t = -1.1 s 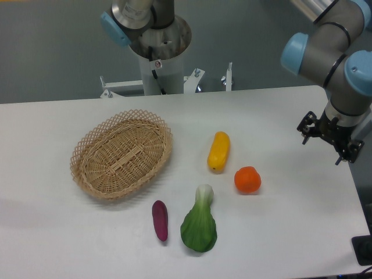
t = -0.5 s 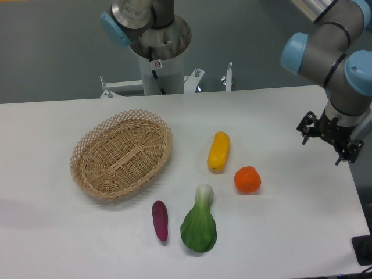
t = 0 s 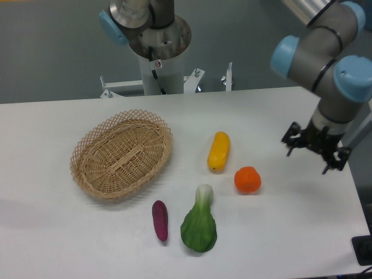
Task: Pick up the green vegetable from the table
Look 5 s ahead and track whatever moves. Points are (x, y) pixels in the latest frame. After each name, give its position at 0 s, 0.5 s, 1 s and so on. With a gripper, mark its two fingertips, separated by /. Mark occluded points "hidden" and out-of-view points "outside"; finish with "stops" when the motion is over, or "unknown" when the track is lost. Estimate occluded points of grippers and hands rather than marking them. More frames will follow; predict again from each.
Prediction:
green bok choy: (199, 223) (199, 223) (199, 223) (199, 223) (199, 223) (199, 223) (199, 223) (202, 223) (208, 220) (231, 210) (262, 197)
gripper: (324, 170)/(292, 154) (285, 187)/(251, 174) (246, 196)/(216, 181) (229, 201)/(201, 186) (227, 202)/(199, 188) (220, 202)/(191, 190) (219, 204)/(191, 193) (213, 200)/(204, 197) (215, 198)/(210, 196) (238, 190)/(232, 188) (270, 174)/(263, 172)

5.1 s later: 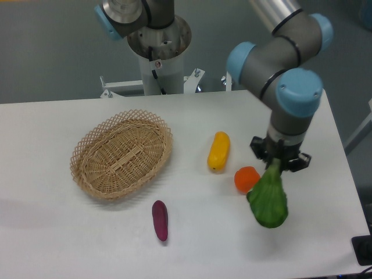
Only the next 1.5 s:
green bok choy: (269, 194) (281, 183) (284, 180) (285, 180)
gripper: (277, 171)/(270, 168) (292, 160)/(285, 158) (294, 160)/(287, 157) (297, 160)/(290, 157)

